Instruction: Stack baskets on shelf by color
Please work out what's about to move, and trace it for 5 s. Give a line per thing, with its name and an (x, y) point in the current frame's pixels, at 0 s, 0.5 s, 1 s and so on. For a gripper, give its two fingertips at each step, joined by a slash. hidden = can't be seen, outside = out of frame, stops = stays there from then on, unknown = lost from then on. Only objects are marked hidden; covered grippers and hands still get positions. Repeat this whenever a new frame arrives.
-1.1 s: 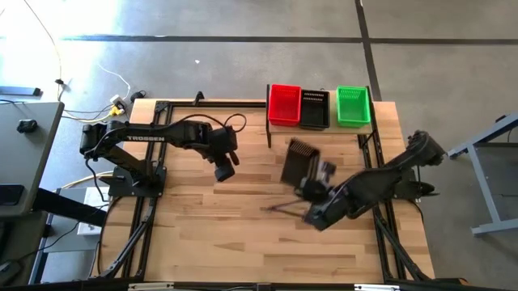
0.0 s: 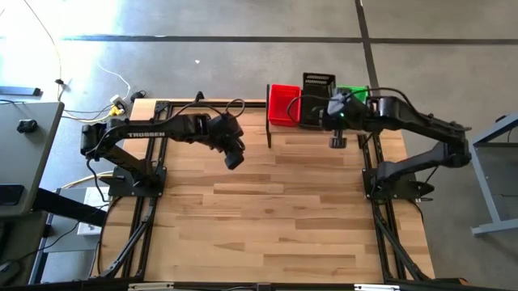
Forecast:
black plastic basket: (317, 96) (318, 101) (321, 104) stops
robot's left gripper: (239, 146)/(242, 153) (237, 141)/(241, 147) (237, 141)/(241, 147) (237, 141)/(241, 147) (237, 142)/(241, 148) (238, 144)/(240, 152) (228, 158)/(228, 166) (217, 165)/(217, 173) (215, 169)/(214, 177) (214, 158)/(214, 166) (214, 158)/(214, 165)
robot's right gripper: (324, 117)/(324, 117) (322, 121)/(322, 121) (327, 121)/(327, 121) (326, 122)/(326, 119) (328, 121)/(329, 115) (318, 127)/(321, 122) (295, 130)/(297, 124) (291, 119)/(293, 112) (341, 108)/(343, 102) (347, 129)/(348, 124) (326, 150)/(327, 145)

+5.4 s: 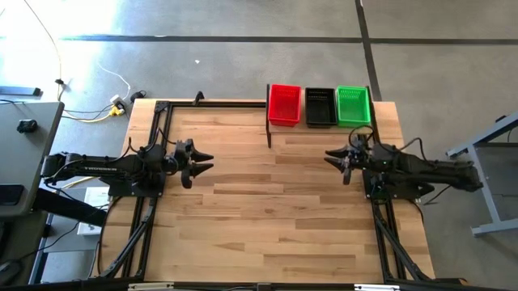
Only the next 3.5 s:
robot's left gripper: (214, 158)/(214, 165) (214, 158)/(214, 166) (212, 165)/(210, 174) (204, 163)/(203, 173) stops

